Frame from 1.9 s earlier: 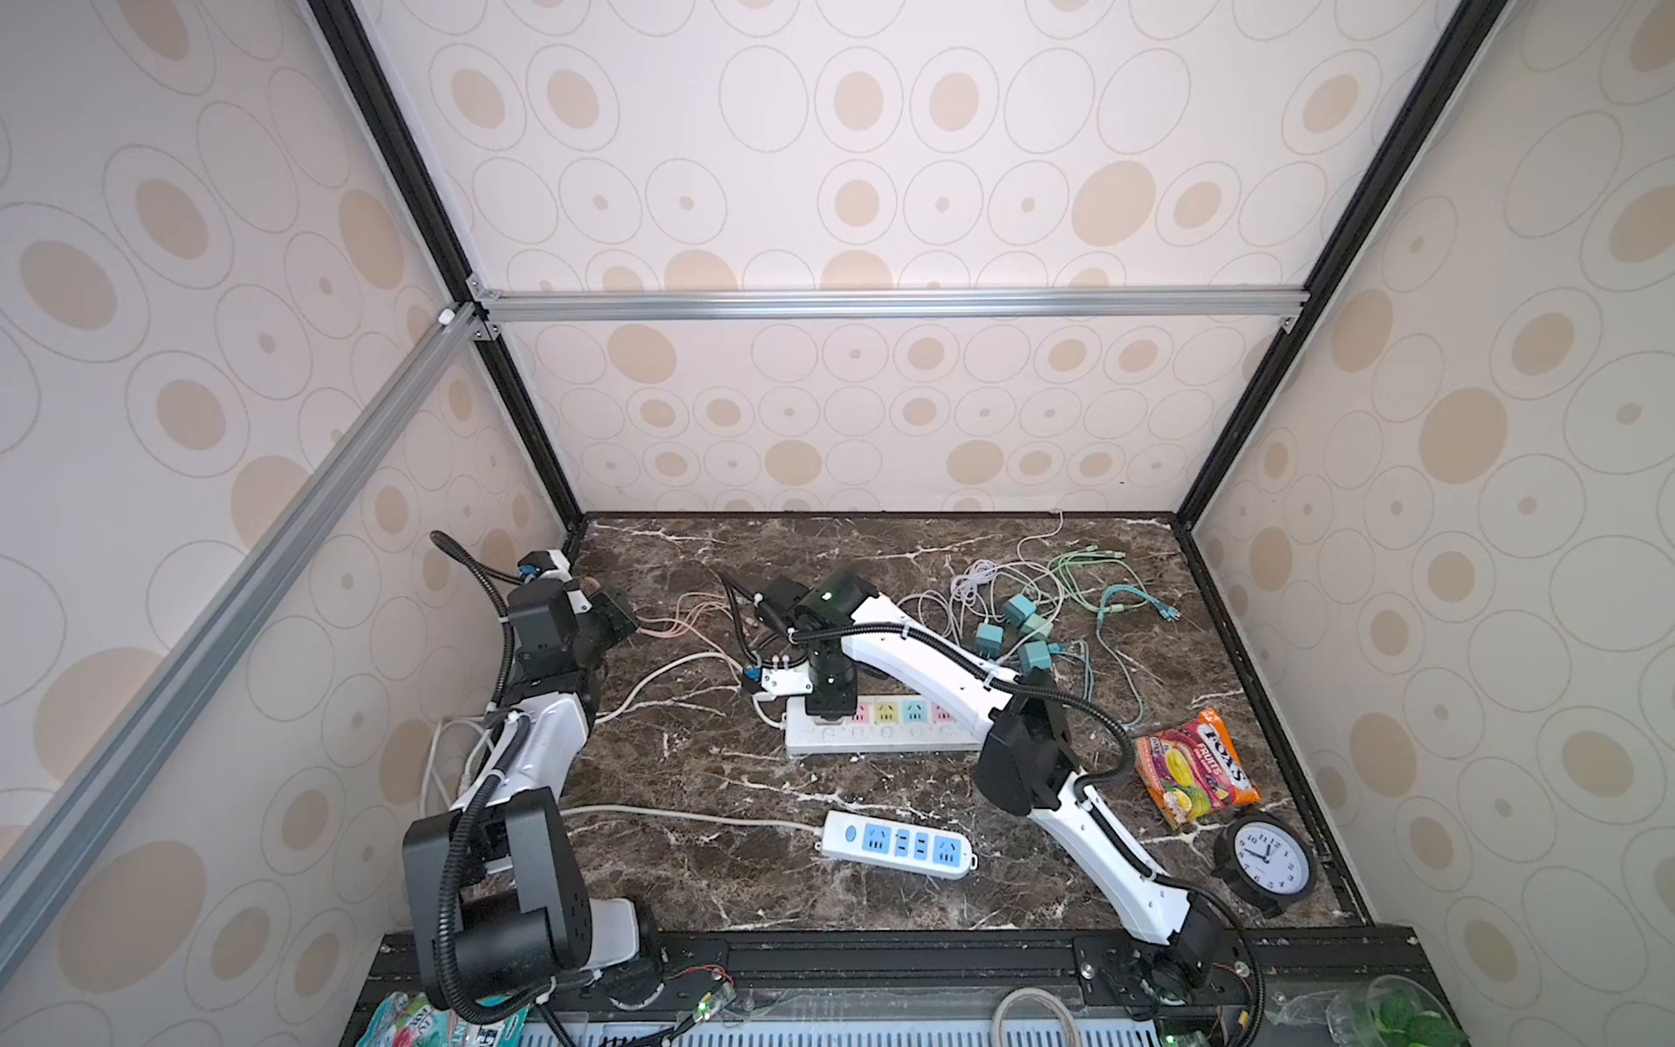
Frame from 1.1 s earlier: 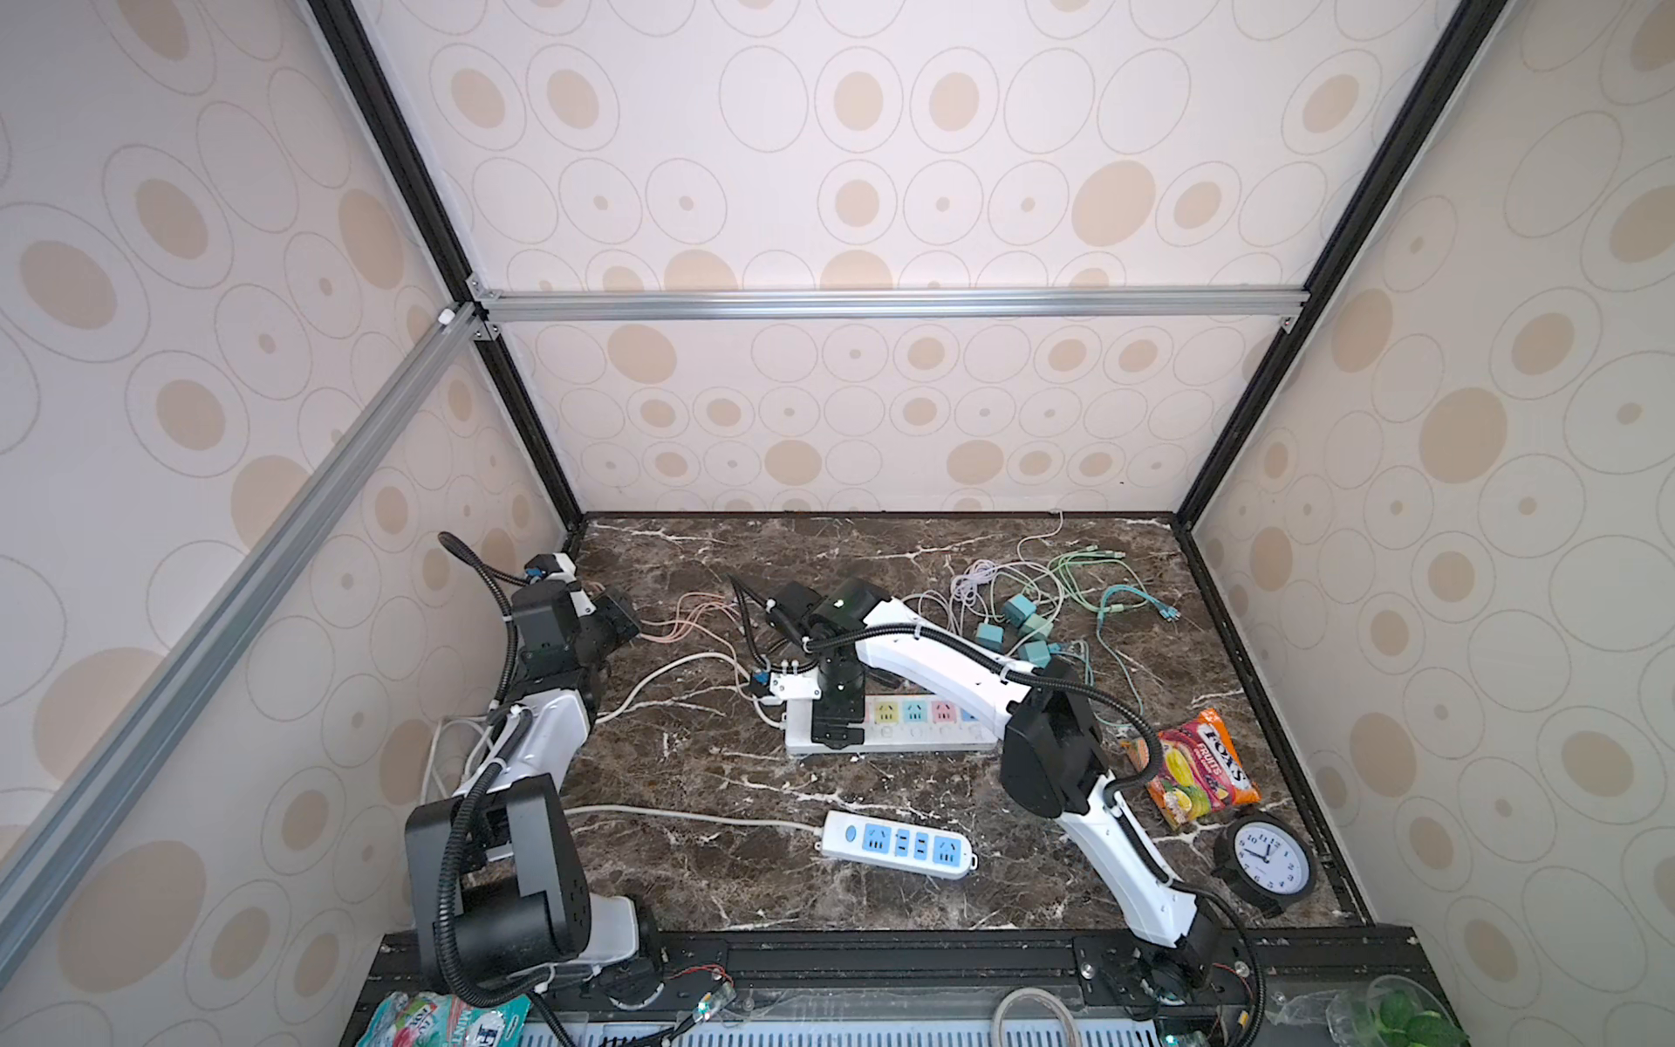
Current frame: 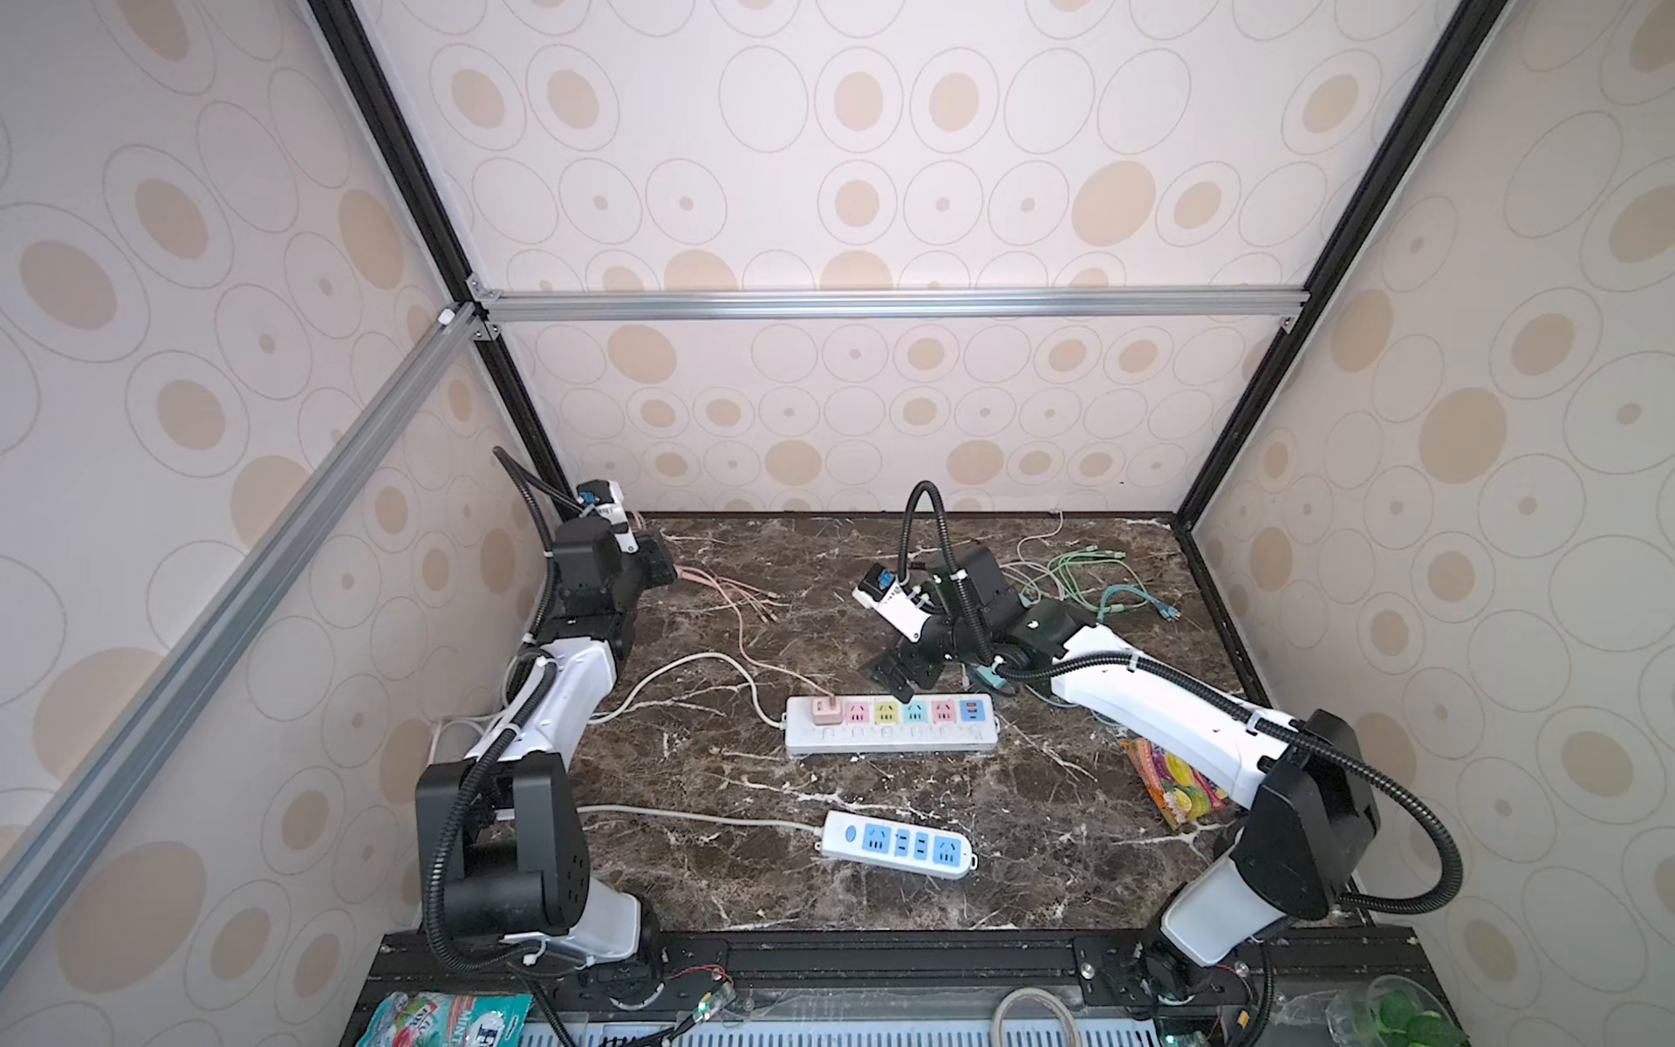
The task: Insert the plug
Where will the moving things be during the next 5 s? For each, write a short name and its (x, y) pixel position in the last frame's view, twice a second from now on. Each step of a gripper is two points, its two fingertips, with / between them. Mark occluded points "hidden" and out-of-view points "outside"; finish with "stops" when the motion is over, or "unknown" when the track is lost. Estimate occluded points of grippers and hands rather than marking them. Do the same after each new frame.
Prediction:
robot's left gripper: (653, 535)/(656, 534) (590, 589)/(656, 568) (681, 569)/(748, 561) (679, 565)/(747, 554) (820, 576)/(888, 590) (980, 633)/(1021, 668) (993, 662)/(1025, 693) (981, 663)/(1011, 691) (979, 668)/(1001, 691) (979, 670)/(996, 688) (983, 643)/(1002, 663)
robot's right gripper: (858, 669)/(893, 614) (914, 595)/(971, 573) (991, 606)/(1050, 620) (989, 660)/(1047, 684) (999, 655)/(1053, 684) (1066, 648)/(1116, 689) (1070, 651)/(1124, 690) (1071, 651)/(1126, 689) (1072, 650)/(1127, 688) (1075, 641)/(1132, 677) (1059, 615)/(1116, 643)

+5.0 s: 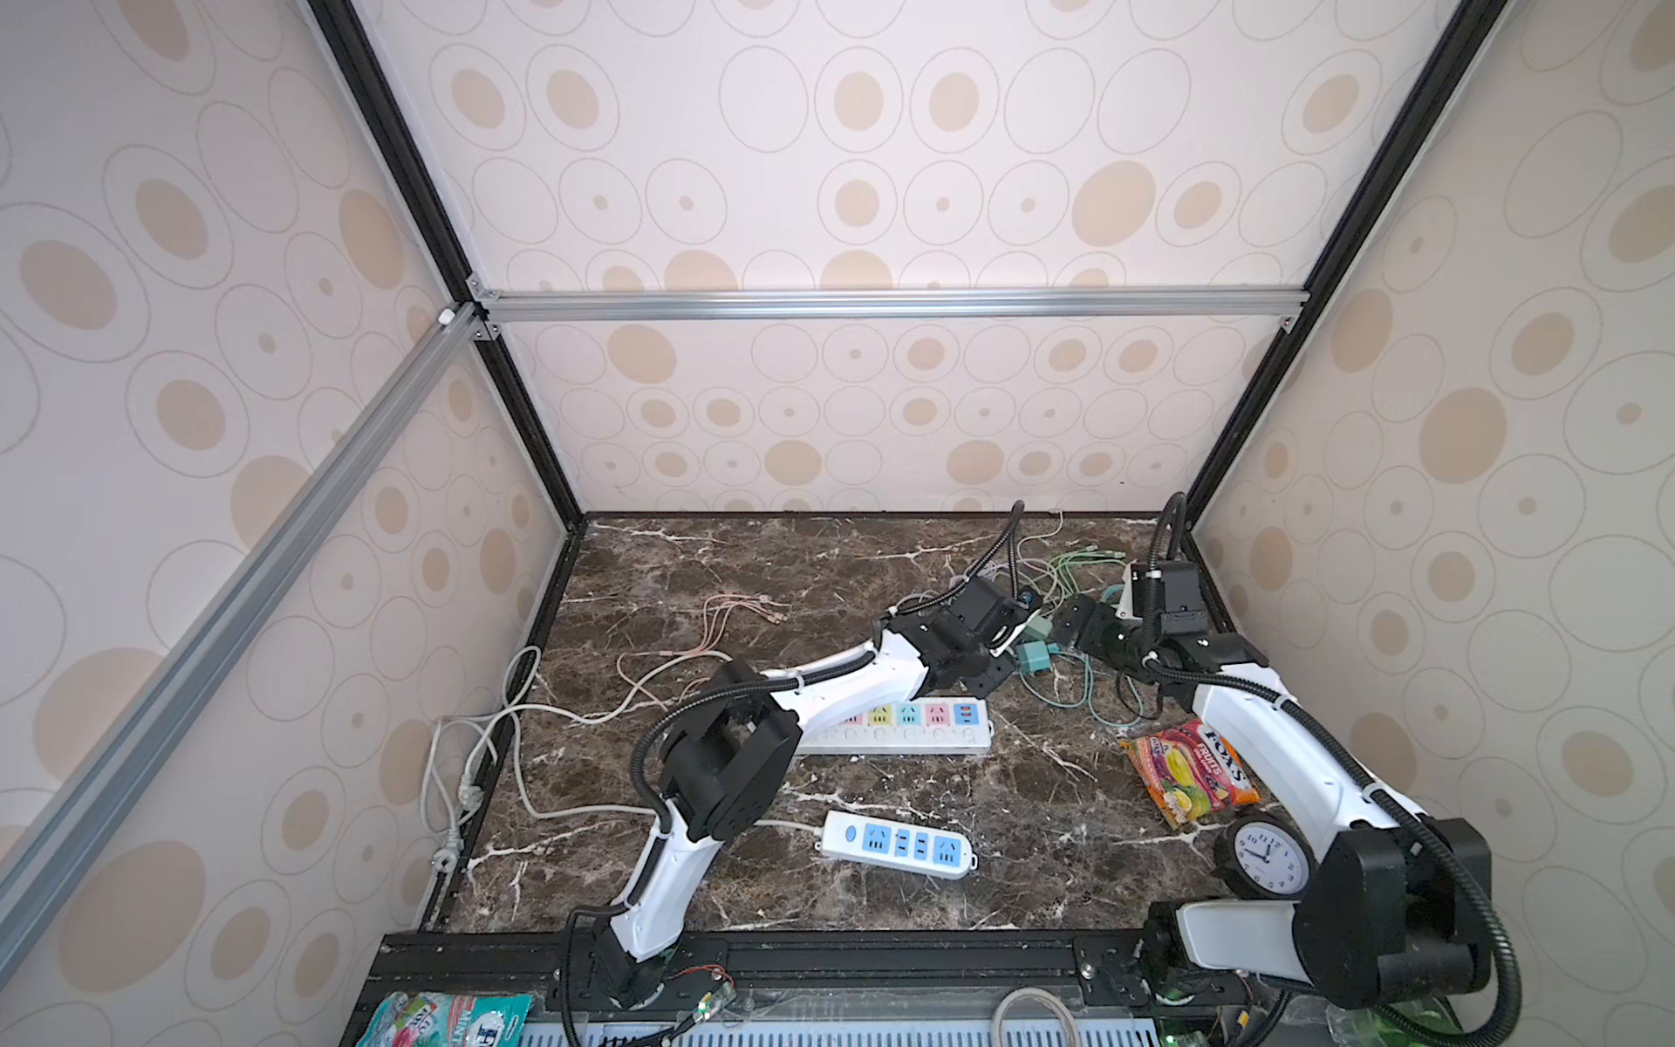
teal plug with white cable: hidden (1044, 555) (1066, 511) (1073, 483) (1061, 491) (1040, 494) (967, 512) (845, 507) hidden (749, 550) (767, 563)
robot's left gripper: (983, 643)/(1002, 663) (1003, 599)/(1025, 619) (1058, 469)/(1086, 490) (1062, 477)/(1089, 499) (1049, 483)/(1076, 506) (1036, 485)/(1062, 508) (956, 507)/(984, 526) (841, 532)/(872, 540) (699, 484)/(731, 482) (714, 560)/(742, 560) (756, 568)/(782, 573)
robot's right gripper: (1059, 615)/(1116, 643) (1056, 610)/(1115, 628) (1036, 598)/(1088, 603) (1023, 579)/(1066, 578) (1028, 594)/(1052, 592) (1013, 589)/(1035, 585) (1013, 556)/(1019, 555) (917, 491)/(923, 490) (810, 477)/(817, 475) (833, 600)/(879, 580) (880, 571)/(928, 554)

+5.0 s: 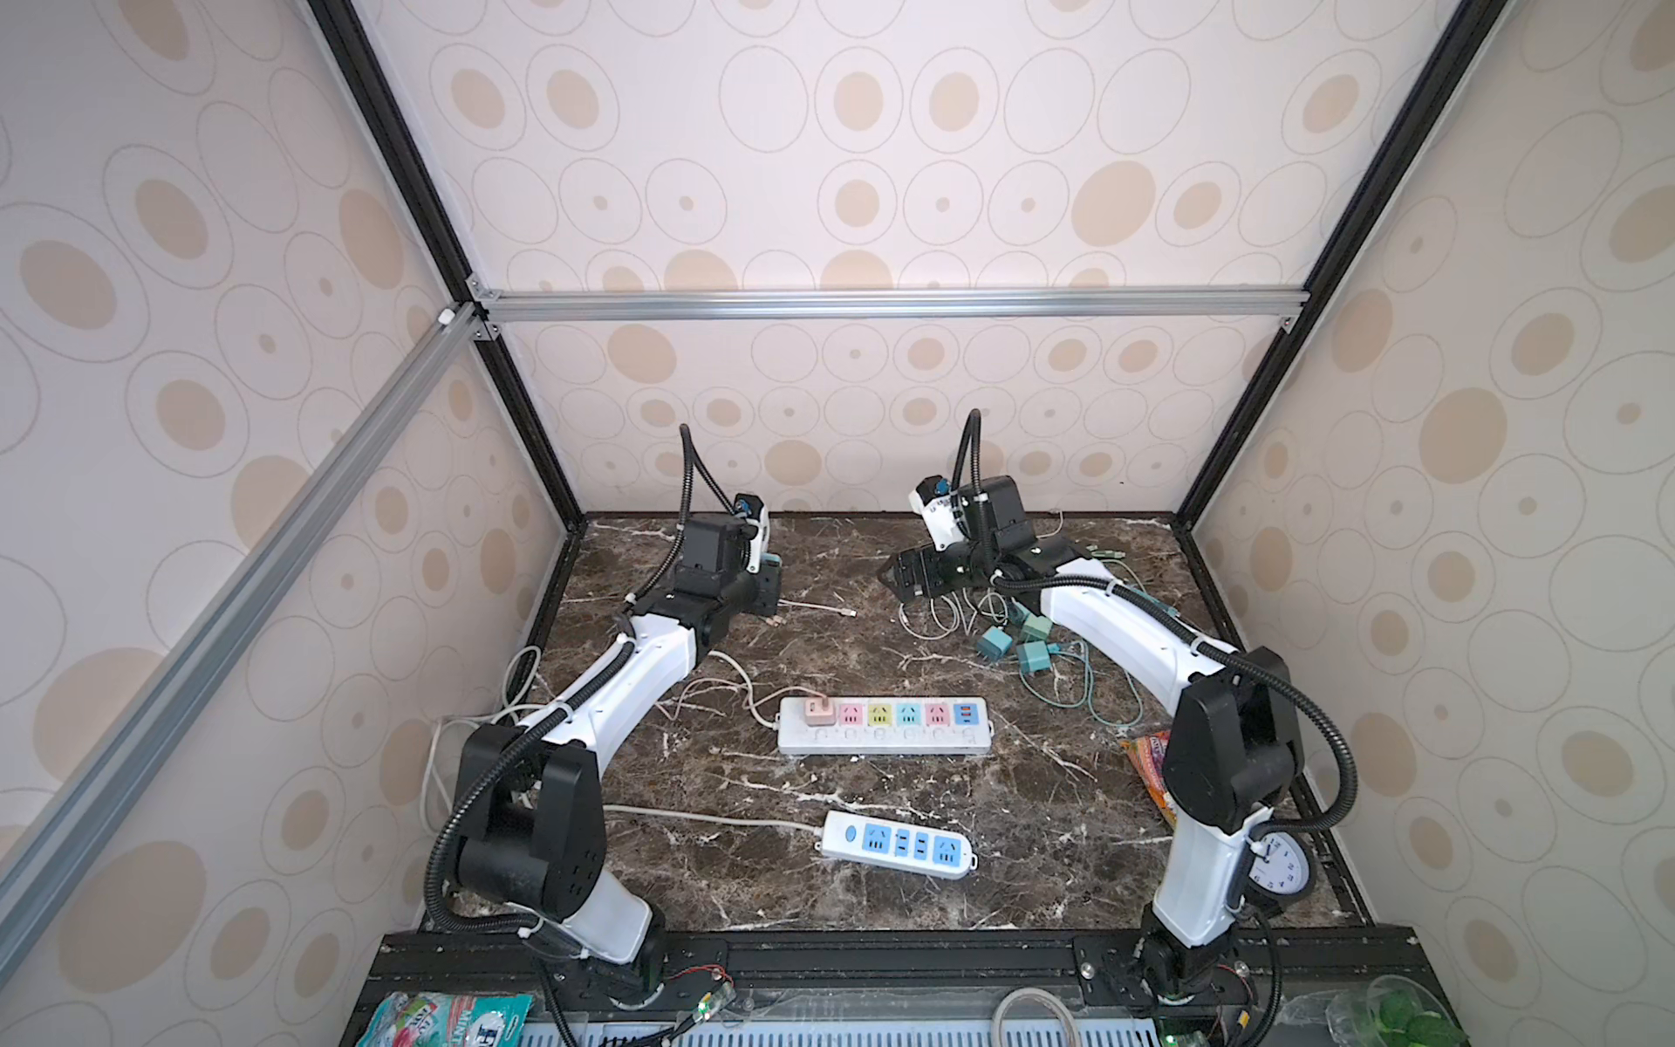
teal plug with white cable: (767, 563) (836, 592) (860, 601) (876, 629) (879, 627) (879, 626) (879, 626) (881, 622) (880, 631) (875, 662) (869, 694)
robot's left gripper: (756, 568)/(782, 573) (827, 589)/(849, 603) (851, 595)/(870, 615) (871, 615)/(883, 640) (878, 610)/(889, 637) (879, 611)/(890, 638) (881, 611)/(891, 638) (864, 591)/(893, 652) (787, 543)/(850, 590) (709, 569)/(784, 578) (681, 595)/(755, 586)
robot's right gripper: (880, 571)/(928, 554) (916, 570)/(971, 561) (917, 595)/(962, 588) (898, 605)/(931, 604) (887, 610)/(906, 610) (875, 621)/(885, 621) (879, 624)/(884, 622) (879, 626)/(884, 623) (883, 624)/(888, 617) (871, 676)/(874, 664) (870, 705)/(870, 691)

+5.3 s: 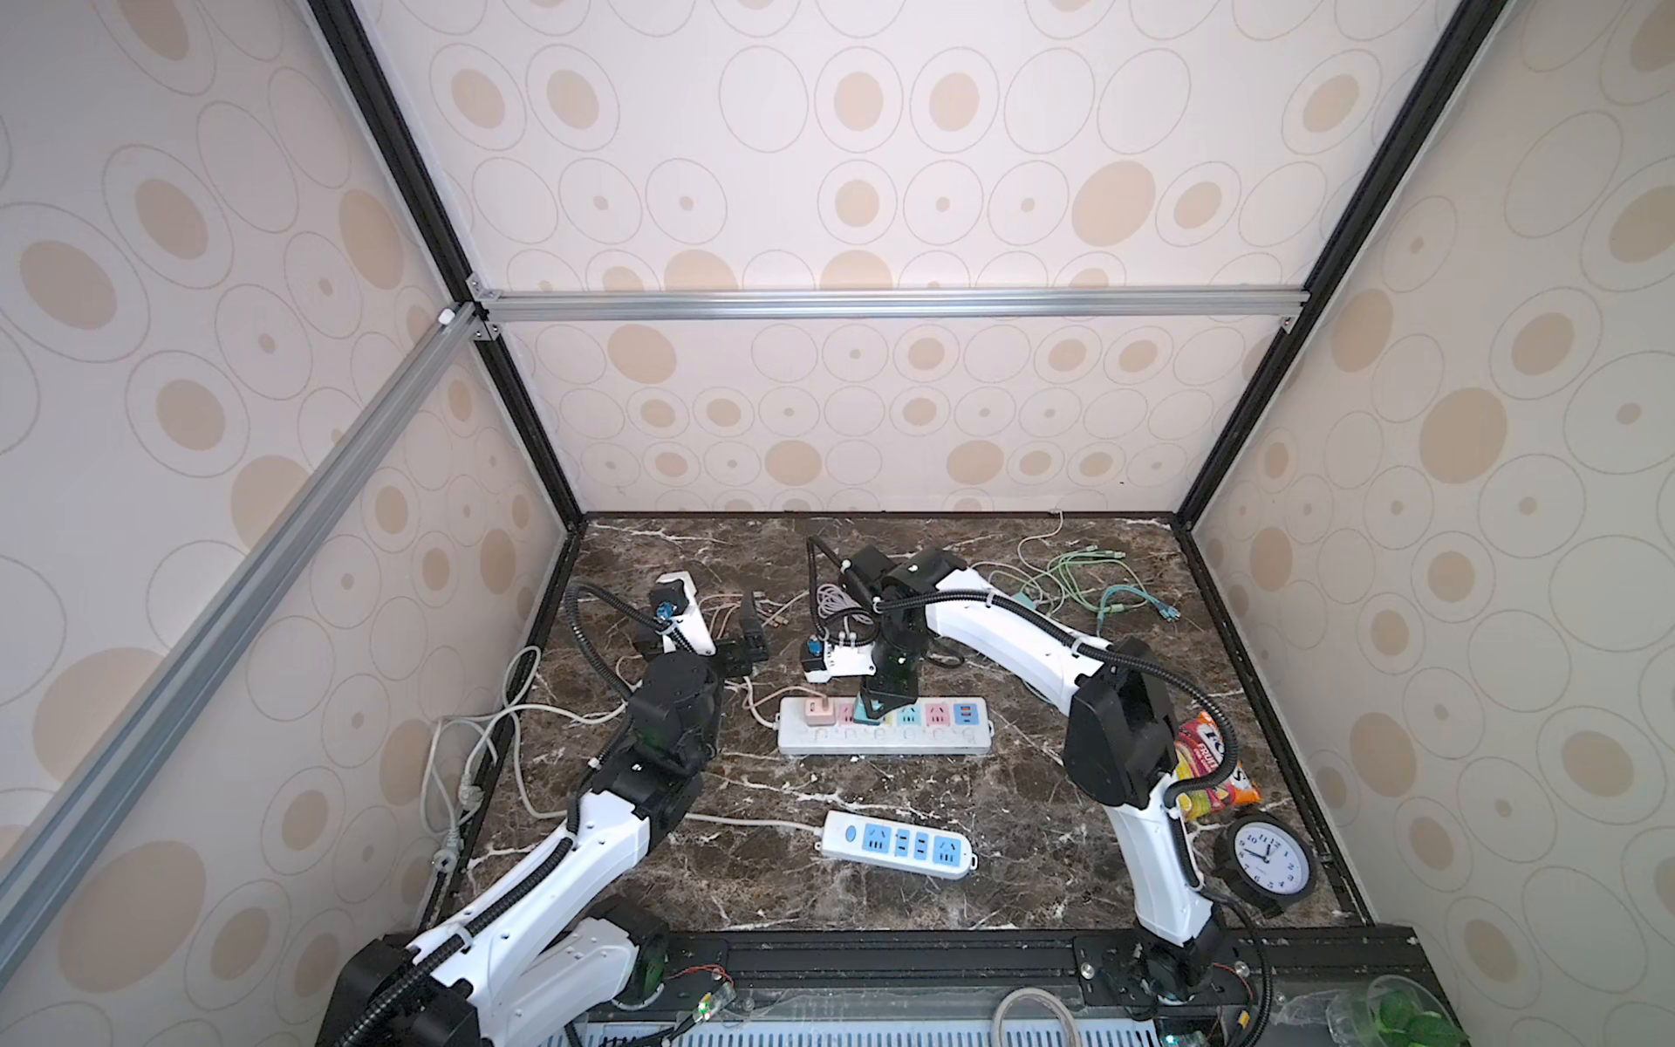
robot's left gripper: (674, 602)/(748, 590) (622, 632)/(692, 603) (615, 635)/(685, 604) (618, 637)/(688, 607) (624, 639)/(693, 610) (626, 642)/(694, 613) (634, 640)/(702, 613) (645, 633)/(713, 611) (656, 631)/(724, 611) (761, 600)/(831, 608) (791, 590)/(858, 608)
robot's right gripper: (866, 712)/(867, 698) (850, 709)/(849, 695) (852, 711)/(850, 696) (850, 712)/(849, 697) (849, 717)/(848, 701) (850, 732)/(848, 700) (862, 758)/(856, 698) (897, 761)/(890, 701) (928, 665)/(966, 617) (1067, 620)/(1107, 649) (1045, 634)/(1066, 661)

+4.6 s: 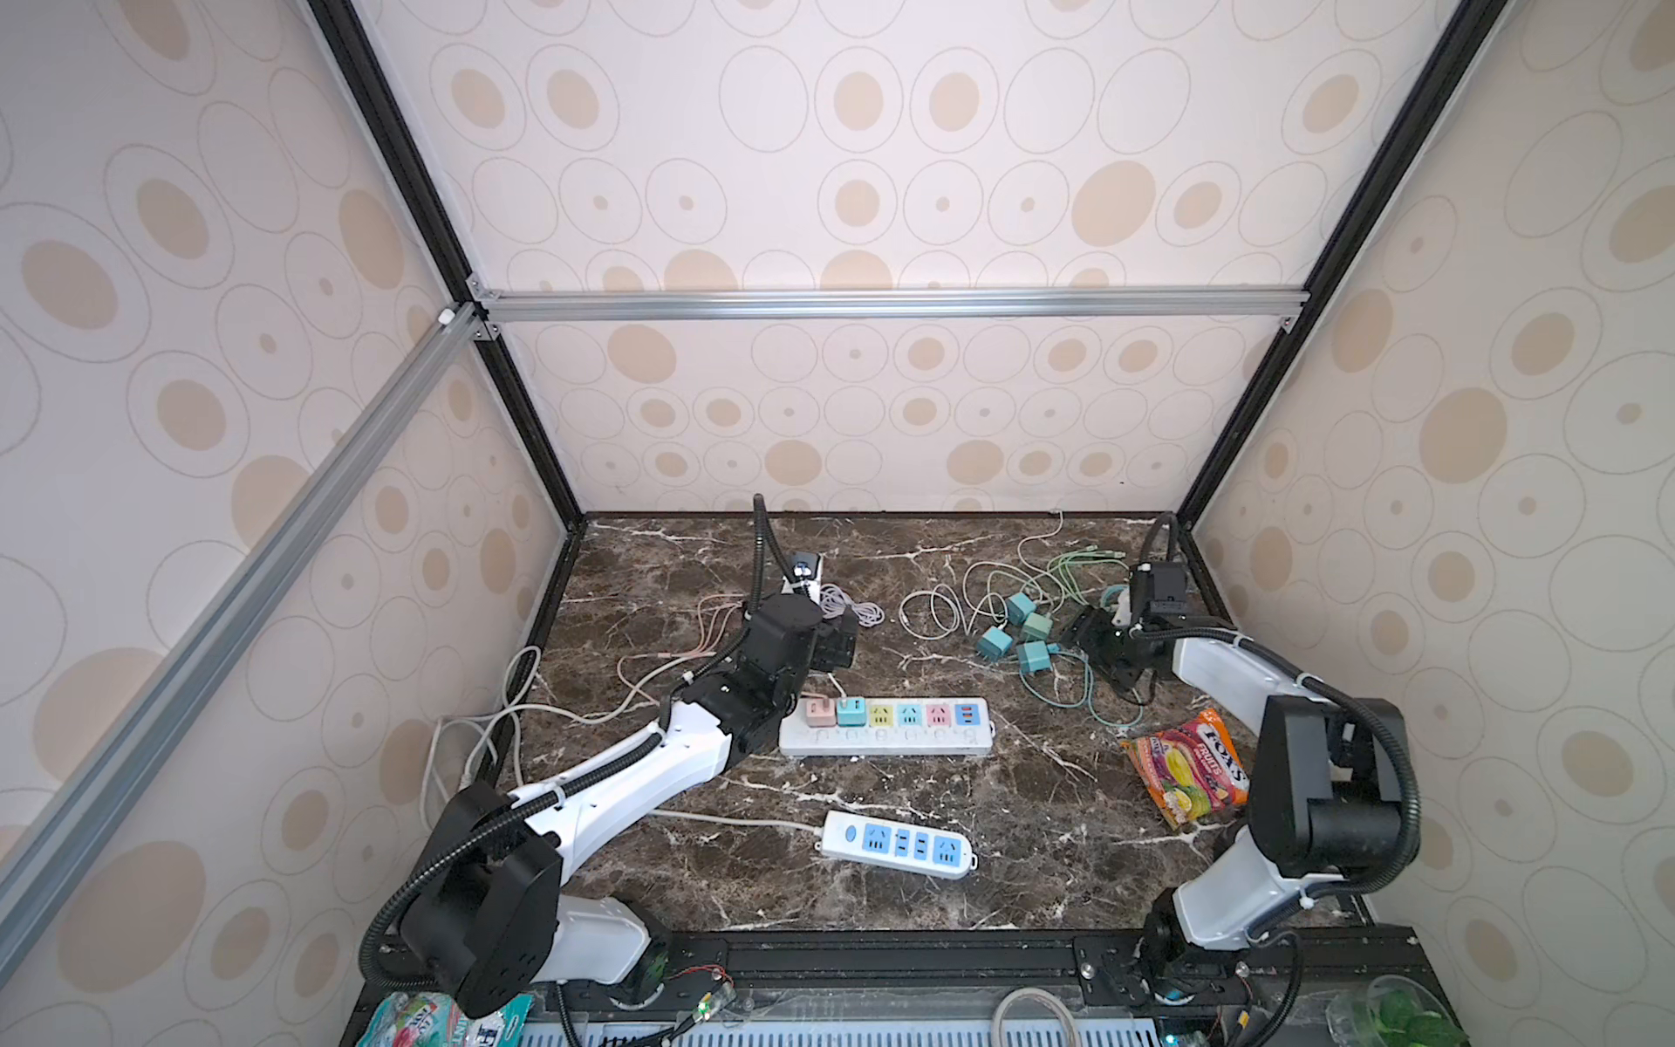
teal plug with teal cable: (1034, 657) (1034, 657) (1029, 662) (1025, 668) (1006, 660) (979, 640) (969, 630) (968, 628) (964, 628) (954, 623) (943, 609)
robot's left gripper: (779, 595)/(847, 608) (790, 590)/(858, 608) (795, 592)/(861, 610) (865, 617)/(920, 654) (925, 644)/(970, 688) (951, 647)/(983, 685) (945, 633)/(976, 664) (939, 628)/(972, 661) (945, 624)/(978, 659) (954, 631)/(972, 652) (924, 606)/(946, 623)
robot's right gripper: (1060, 631)/(1094, 660) (1043, 634)/(1062, 661) (1038, 634)/(1049, 652) (1041, 652)/(1044, 657) (1022, 640)/(1025, 644) (982, 613)/(985, 616) (984, 605)/(986, 607) (982, 605)/(984, 607) (979, 608)/(981, 610) (977, 609)/(979, 611) (992, 617)/(1030, 637)

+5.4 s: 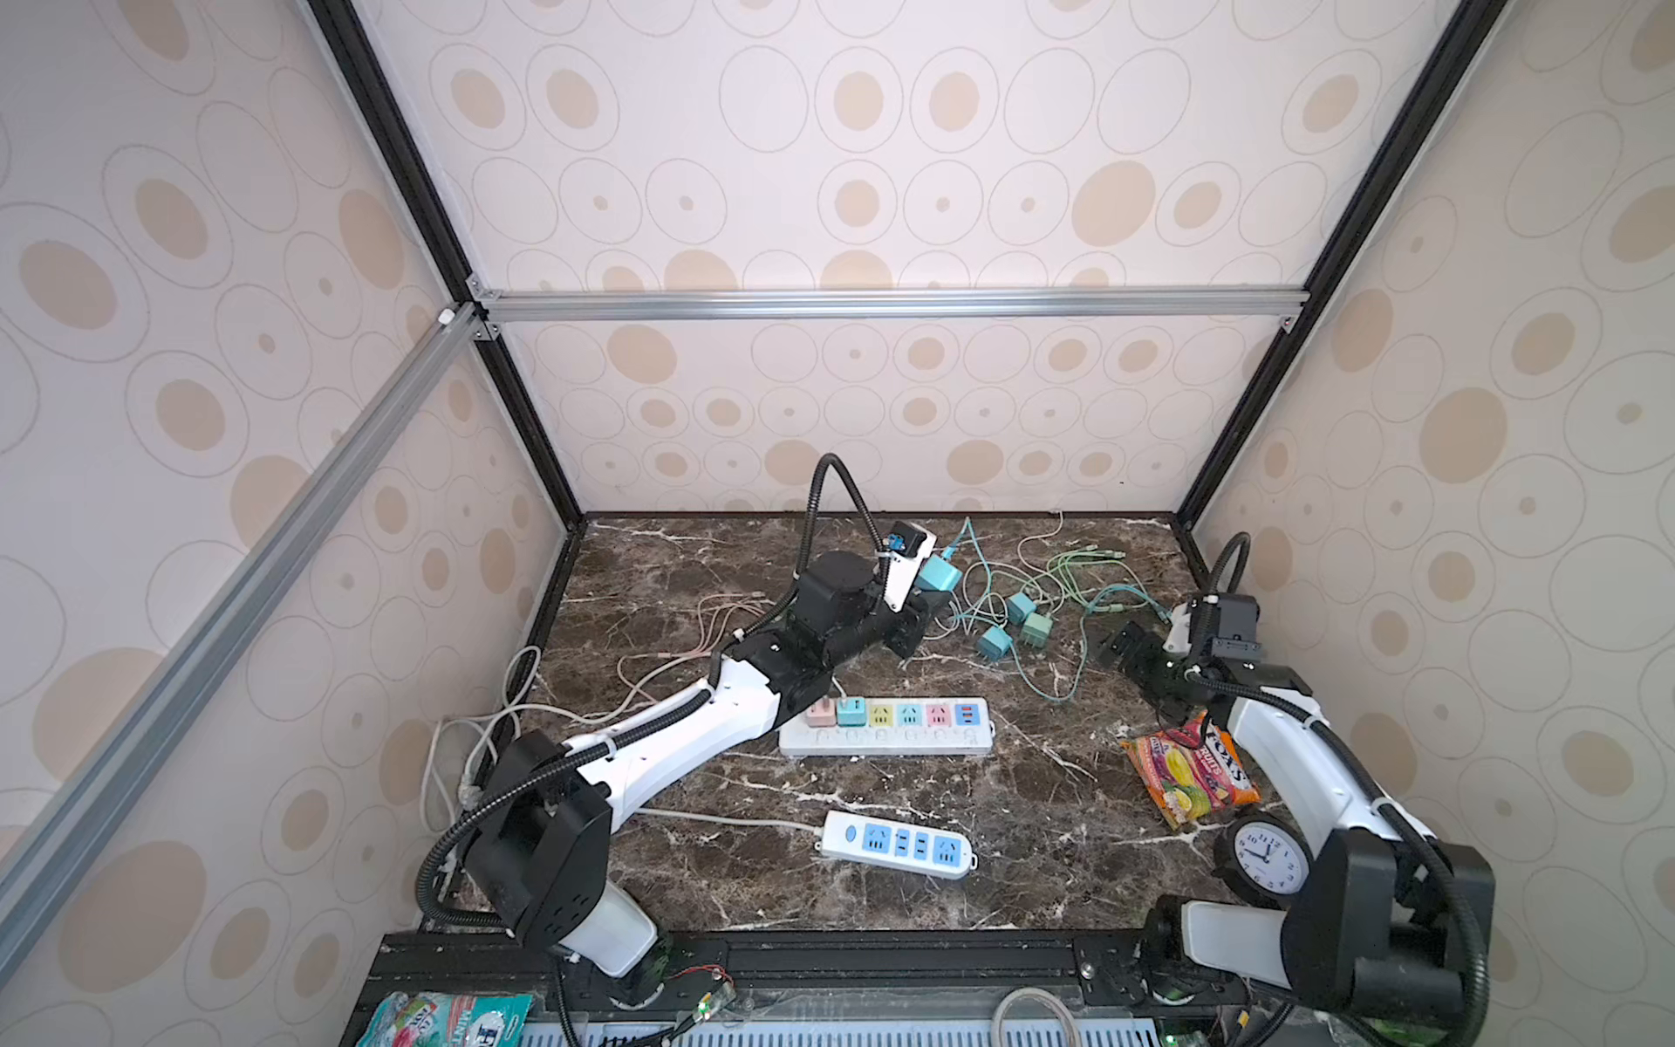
teal plug with teal cable: (937, 576) (942, 573) (936, 574) (930, 575) (924, 576) (919, 573) (878, 544) (819, 512) (799, 474) (829, 466) (869, 476)
robot's left gripper: (924, 579)/(948, 595) (929, 575)/(952, 593) (920, 574)/(944, 592) (913, 578)/(938, 595) (910, 579)/(935, 595) (906, 578)/(931, 594) (892, 566)/(919, 581) (805, 522)/(835, 528) (764, 480)/(795, 481) (803, 487)/(831, 490) (891, 499)/(916, 512)
robot's right gripper: (1097, 644)/(1143, 684) (1090, 675)/(1133, 717) (1082, 646)/(1112, 676) (1073, 632)/(1092, 652) (1080, 644)/(1081, 645) (1152, 558)/(1152, 558) (1151, 530)/(1152, 530) (964, 458)/(964, 458) (871, 458)/(876, 459) (911, 541)/(959, 550) (979, 519)/(1037, 518)

